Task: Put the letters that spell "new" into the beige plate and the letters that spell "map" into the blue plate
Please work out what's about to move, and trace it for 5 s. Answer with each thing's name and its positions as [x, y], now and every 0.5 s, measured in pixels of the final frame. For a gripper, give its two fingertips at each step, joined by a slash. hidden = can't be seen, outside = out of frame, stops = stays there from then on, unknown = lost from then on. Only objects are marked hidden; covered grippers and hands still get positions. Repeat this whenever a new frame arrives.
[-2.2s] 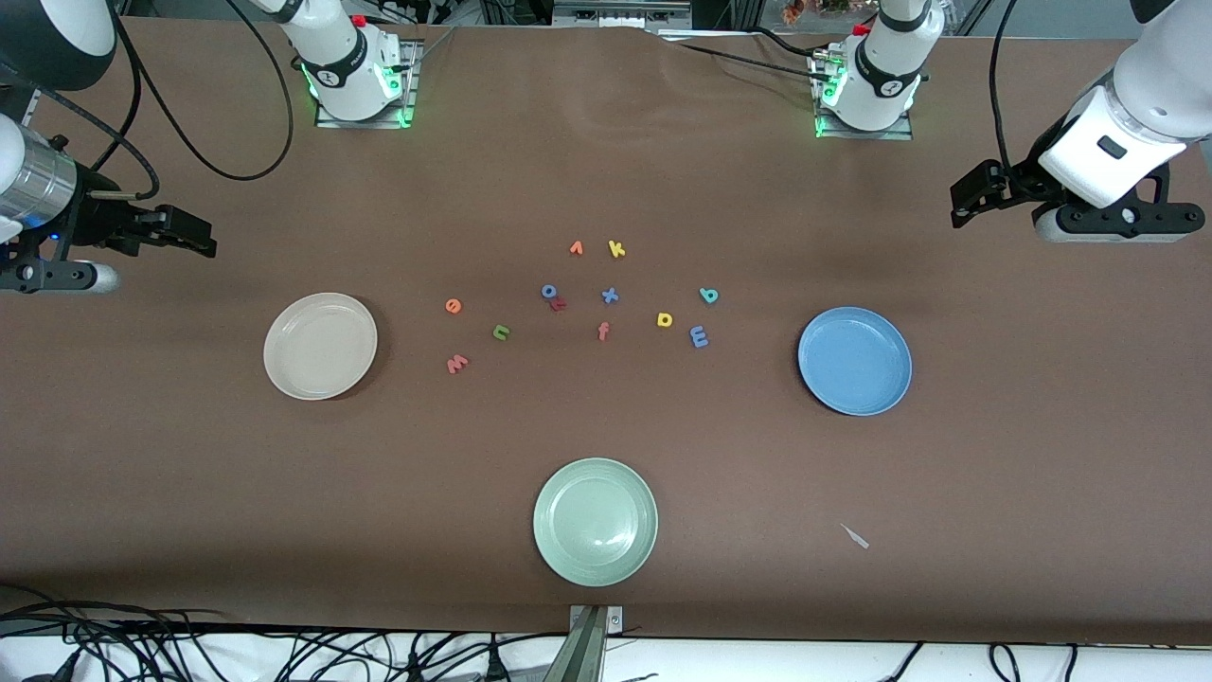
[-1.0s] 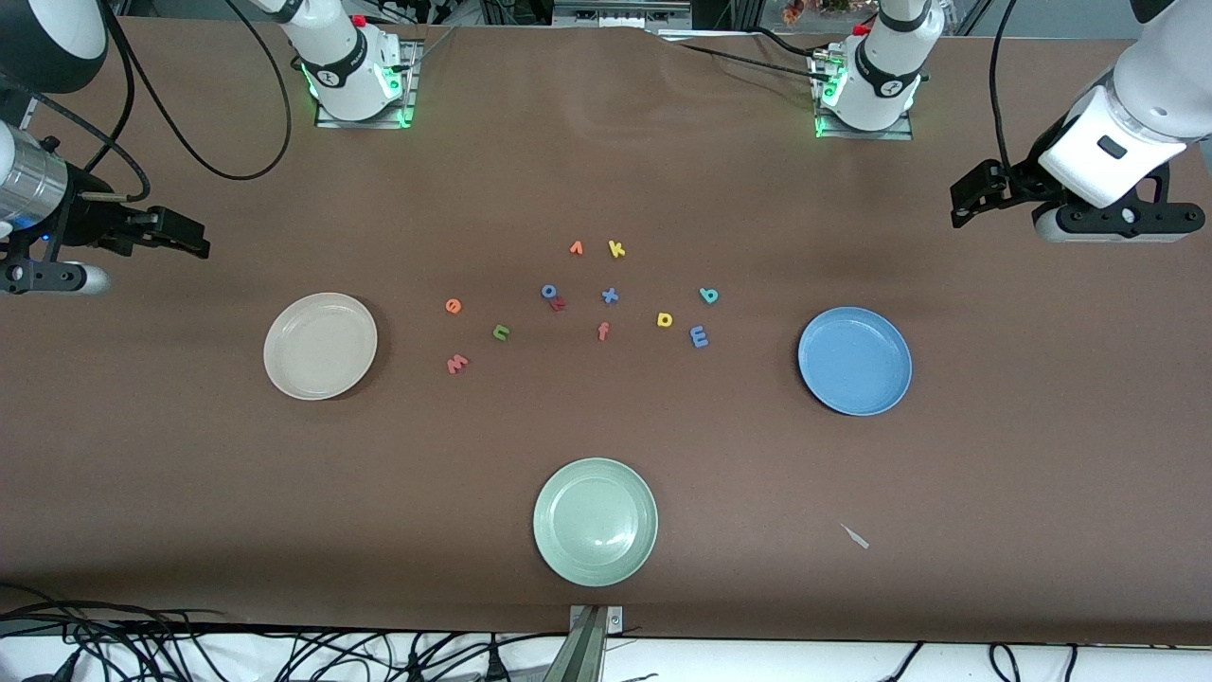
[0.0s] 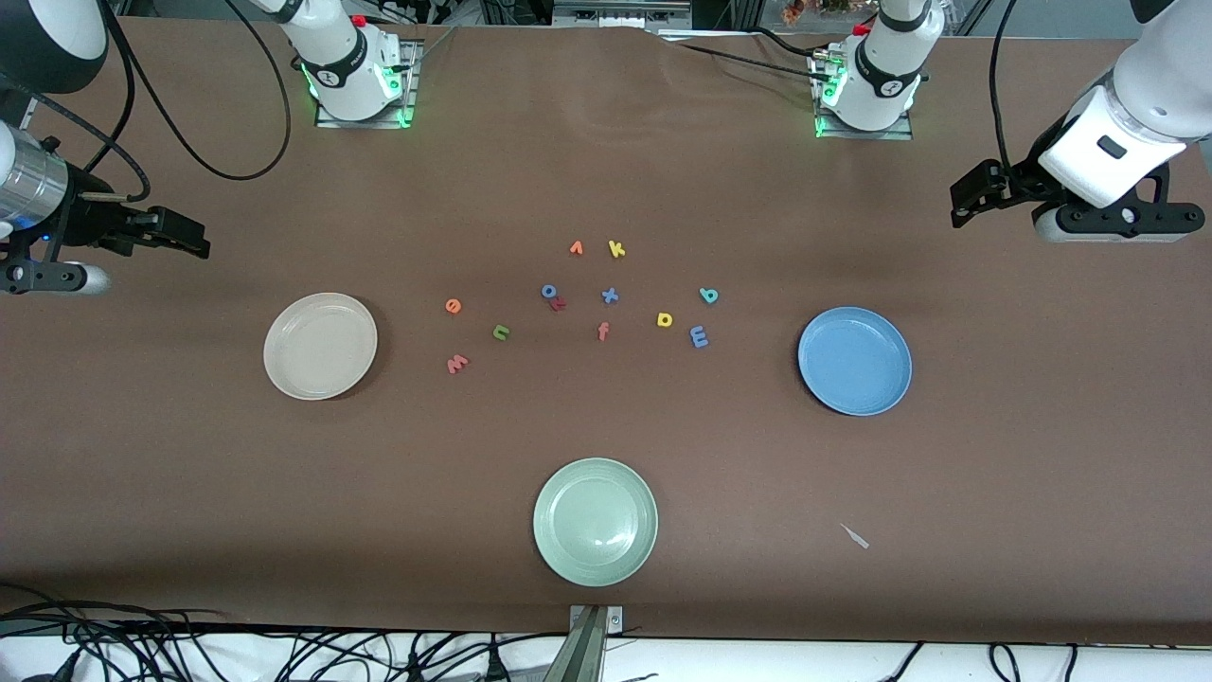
robot's left gripper: [956, 220]/[1030, 220] [955, 220]/[1029, 220] [955, 220]/[1029, 220] [954, 219]/[1028, 219] [933, 217]/[1007, 215] [941, 218]/[1015, 215] [945, 218]/[1019, 216] [968, 213]/[1043, 212] [969, 211]/[1044, 211] [982, 221]/[1060, 222] [979, 221]/[1058, 222]
robot's right gripper: [135, 250]/[205, 252] [135, 250]/[205, 252] [135, 250]/[205, 252] [135, 250]/[205, 252] [135, 250]/[205, 252] [136, 250]/[205, 252] [136, 250]/[205, 252] [136, 250]/[205, 252] [136, 250]/[205, 252] [135, 250]/[205, 252] [180, 278]/[246, 277]

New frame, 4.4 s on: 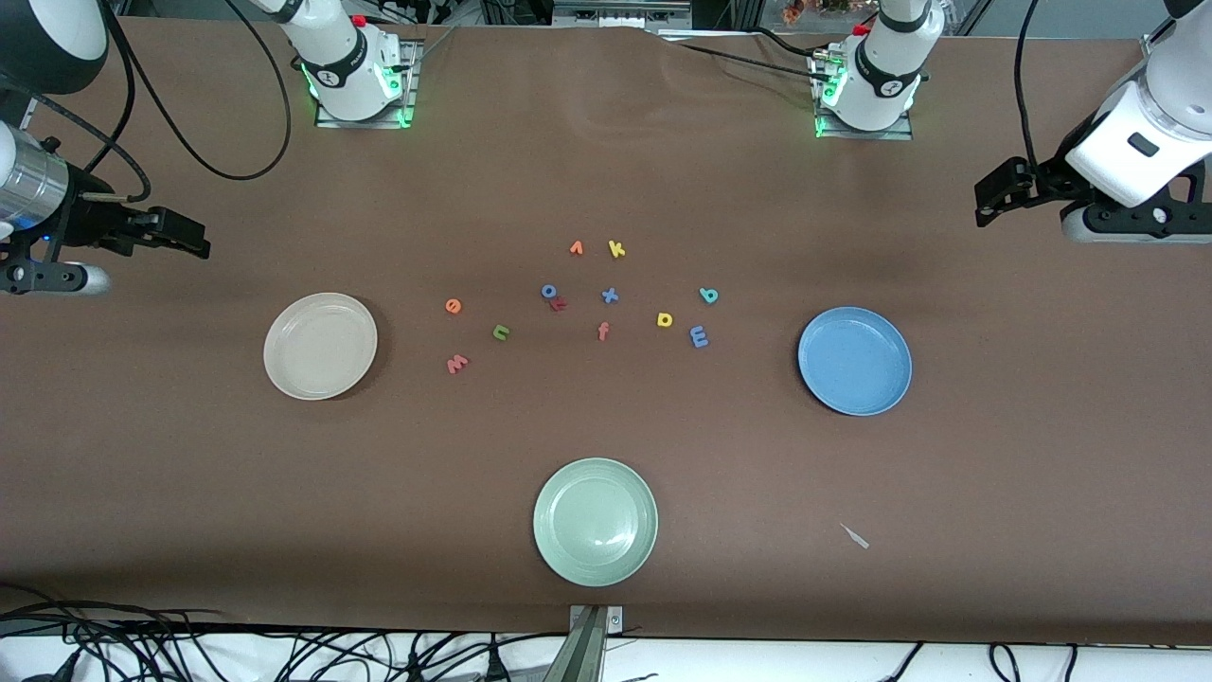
robot's left gripper: [979, 218]/[1056, 218] [982, 223]/[1060, 224] [903, 186]/[972, 197] [784, 256]/[845, 268] [725, 309]/[782, 302] [692, 343]/[737, 331] [682, 341]/[723, 332] [690, 336]/[710, 332] [706, 329]/[720, 327] [794, 322]/[810, 322] [836, 343]/[851, 344]
robot's right gripper: [136, 250]/[205, 252] [159, 267]/[226, 268] [280, 323]/[342, 315] [374, 360]/[430, 358] [424, 360]/[470, 381] [438, 351]/[478, 375] [441, 351]/[476, 372] [445, 353]/[472, 370] [454, 361]/[465, 368] [442, 355]/[455, 361] [375, 350]/[389, 351]

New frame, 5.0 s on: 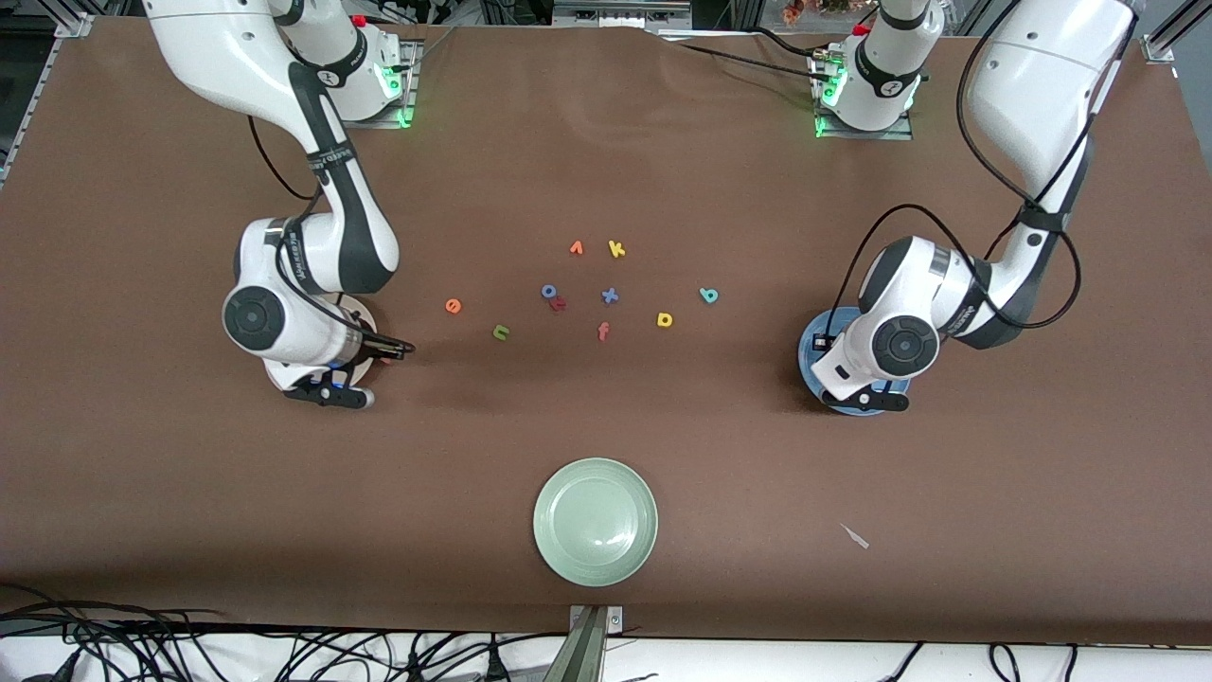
teal letter p: [708, 296] [708, 296] [708, 296] [708, 296] hidden hidden hidden hidden hidden hidden [864, 356]
robot's left gripper: [837, 343]/[852, 344] [820, 340]/[855, 343] [768, 315]/[817, 315] [708, 303]/[748, 291] [691, 296]/[727, 284] [698, 294]/[719, 287] [715, 293]/[729, 288] [794, 307]/[810, 306] [866, 340]/[884, 341] [814, 329]/[864, 335] [712, 305]/[764, 303]
robot's right gripper: [378, 350]/[392, 352] [323, 344]/[337, 342] [332, 334]/[376, 334] [401, 317]/[448, 327] [425, 309]/[469, 319] [433, 303]/[473, 311] [443, 305]/[465, 310] [447, 306]/[460, 309] [380, 322]/[395, 324] [327, 331]/[350, 330] [347, 336]/[397, 339]

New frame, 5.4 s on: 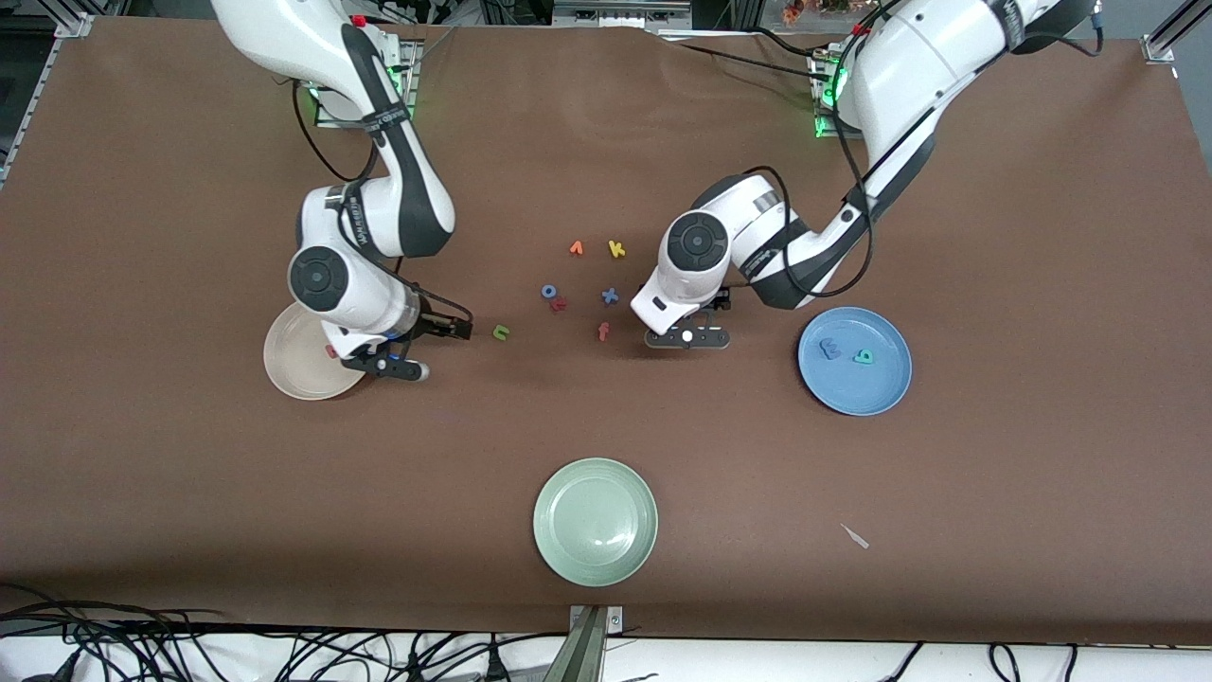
green letter n: [500, 332] hidden hidden hidden hidden hidden hidden [345, 379] hidden hidden [345, 379]
robot's left gripper: [655, 308]/[705, 308] [645, 319]/[692, 321] [651, 318]/[682, 320] [664, 322]/[678, 323] [739, 334]/[754, 337] [843, 361]/[858, 368] [851, 371]/[869, 382] [825, 347]/[875, 373] [876, 294]/[944, 316] [964, 295]/[1038, 304] [964, 261]/[1038, 264]
robot's right gripper: [415, 324]/[463, 334] [465, 328]/[508, 345] [483, 325]/[524, 344] [495, 332]/[513, 340] [498, 330]/[510, 336] [408, 338]/[422, 341] [320, 343]/[337, 344] [332, 339]/[384, 341] [378, 319]/[433, 324] [356, 305]/[415, 311] [313, 295]/[374, 293]

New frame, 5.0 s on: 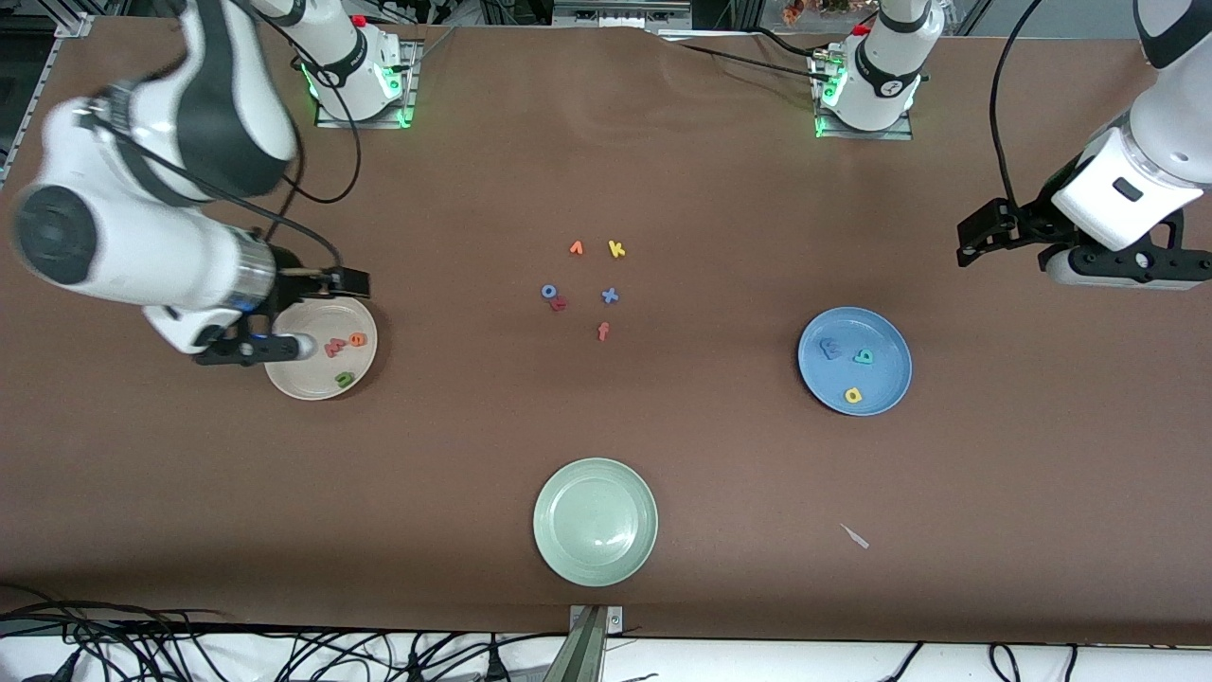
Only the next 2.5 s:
robot's right gripper: [304, 295]/[365, 291] [192, 256]/[261, 248] [159, 252]/[229, 247] stops

